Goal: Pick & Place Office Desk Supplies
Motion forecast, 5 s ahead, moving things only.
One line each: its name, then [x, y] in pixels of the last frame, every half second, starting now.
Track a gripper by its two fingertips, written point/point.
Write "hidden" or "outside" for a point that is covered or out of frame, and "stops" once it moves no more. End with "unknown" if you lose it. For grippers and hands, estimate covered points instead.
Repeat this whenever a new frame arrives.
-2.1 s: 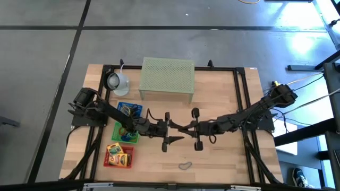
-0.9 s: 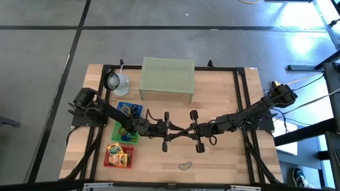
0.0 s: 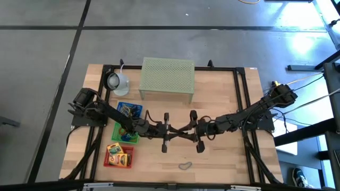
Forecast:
dark rubber band: [180, 133] [176, 123] hidden hidden hidden hidden hidden [130, 113] stops
robot's left gripper: [184, 133]/[184, 133] [176, 122]/[176, 122] [140, 104]/[140, 104] [124, 107]/[124, 107] [124, 110]/[124, 110] [128, 108]/[132, 111] [153, 111]/[156, 115] [168, 128]/[169, 135] [167, 136]/[167, 143] stops
robot's right gripper: [178, 135]/[178, 131] [188, 139]/[186, 129] stops

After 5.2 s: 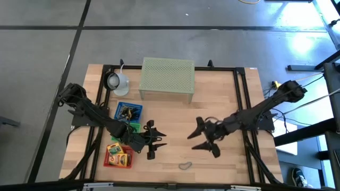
gray carabiner: [185, 166] [185, 166] [185, 166] [185, 166] [185, 165] [184, 160] [180, 147] [177, 137] [175, 137] [175, 138] [176, 140]
robot's left gripper: [166, 136]/[167, 144] [166, 136]/[167, 144] [166, 136]/[167, 143] [167, 134]/[168, 141] [167, 134]/[168, 141] [167, 134]/[168, 141] [171, 136]/[171, 145] [176, 135]/[175, 147] [177, 131]/[178, 141] [177, 137]/[177, 139] [177, 141]/[177, 141]
robot's right gripper: [192, 148]/[187, 138] [192, 160]/[188, 151] [193, 167]/[188, 158] [190, 169]/[185, 161] [188, 165]/[187, 163] [189, 157]/[189, 157] [183, 144]/[183, 143] [179, 139]/[179, 138] stops

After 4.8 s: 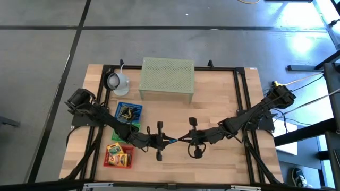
gray carabiner: [176, 140] [176, 141] [177, 142] [178, 141] [180, 139] [177, 134] [164, 125] [146, 120] hidden [129, 133] [130, 135]
robot's left gripper: [177, 141]/[177, 141] [177, 141]/[177, 141] [178, 143]/[177, 147] [178, 144]/[178, 144] [178, 140]/[178, 140] [177, 136]/[177, 136] [164, 130]/[164, 130] [136, 116]/[136, 116] [126, 112]/[126, 112] [124, 113]/[127, 114] [126, 111]/[132, 114]
robot's right gripper: [178, 140]/[178, 139] [178, 139]/[178, 139] [178, 139]/[178, 139] [178, 139]/[178, 139] [181, 139]/[181, 133] [193, 139]/[192, 128] [196, 143]/[194, 132] [195, 140]/[194, 129] [194, 132]/[194, 121] [192, 127]/[193, 116] [191, 122]/[193, 112]

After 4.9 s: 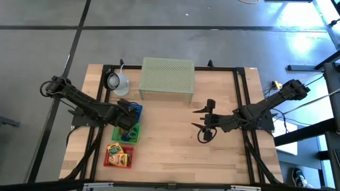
blue plastic basket: [128, 112] [128, 112] [128, 112] [130, 112] [135, 112] [145, 115] [155, 122] [160, 126] [165, 114] [172, 92] [179, 76]
robot's left gripper: [126, 111]/[131, 114] [140, 112]/[145, 115] [141, 110]/[146, 113] [143, 114]/[146, 115] [146, 115]/[146, 115] [156, 121]/[157, 121] [163, 130]/[163, 131] [162, 135]/[162, 135] [167, 136]/[167, 136] [178, 108]/[178, 108] [183, 87]/[183, 87]

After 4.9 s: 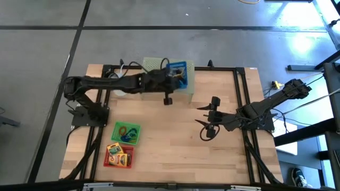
blue plastic basket: [177, 75] [184, 77] stops
robot's left gripper: [181, 87]/[181, 88] [187, 87]/[187, 87] [187, 85]/[187, 86] [188, 86]/[188, 86] [189, 84]/[189, 85] [190, 83]/[190, 86] [184, 99]/[185, 104] [156, 122]/[159, 129] [141, 130]/[147, 134] [138, 132]/[144, 136] [138, 138]/[141, 140]

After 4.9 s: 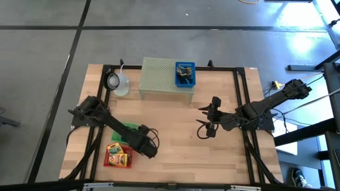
gray carabiner: hidden hidden hidden [161, 135] [160, 109] hidden hidden hidden hidden hidden hidden
green plastic basket: [126, 133] [134, 130] [148, 132] [163, 132] [162, 104] [164, 79] [165, 75] stops
robot's left gripper: [136, 137]/[141, 140] [141, 140]/[141, 141] [152, 144]/[152, 145] [162, 146]/[162, 146] [159, 118]/[159, 118] [158, 88]/[158, 88] [160, 85]/[160, 86] [162, 87]/[162, 87] [164, 85]/[164, 86] [164, 84]/[164, 86] [164, 82]/[164, 87]

